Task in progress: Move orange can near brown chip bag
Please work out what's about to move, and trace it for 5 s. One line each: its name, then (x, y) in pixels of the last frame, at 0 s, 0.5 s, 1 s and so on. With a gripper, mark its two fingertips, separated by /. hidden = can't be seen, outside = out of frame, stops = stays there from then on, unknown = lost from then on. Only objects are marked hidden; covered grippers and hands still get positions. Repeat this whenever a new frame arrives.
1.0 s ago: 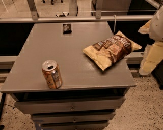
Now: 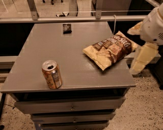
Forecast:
orange can: (52, 75) (52, 75) (52, 75) (52, 75) (52, 75) (52, 74) (51, 73) (54, 70) (63, 63) (73, 47) (74, 43)
robot gripper with yellow fingers: (128, 32)/(132, 72) (108, 35)/(113, 74) (89, 39)/(94, 75) (72, 43)/(77, 77) (60, 47)/(65, 83) (52, 56)/(55, 80) (50, 61)/(51, 77) (54, 59)/(54, 73) (64, 51)/(64, 66) (74, 36)/(74, 50) (75, 32)/(74, 46)

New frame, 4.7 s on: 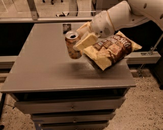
orange can: (74, 45) (74, 42) (78, 38) (83, 33) (88, 28) (90, 30) (90, 33) (91, 35) (91, 36) (92, 35) (94, 35)
robot gripper with yellow fingers: (74, 33)/(74, 48) (75, 31)/(74, 46) (78, 27)/(78, 41) (84, 23)/(83, 36) (89, 18)/(88, 30) (91, 21)/(89, 32) (91, 24)/(90, 35) (92, 26)/(90, 36) (92, 27)/(91, 37) (94, 27)/(92, 36) (99, 25)/(94, 40)

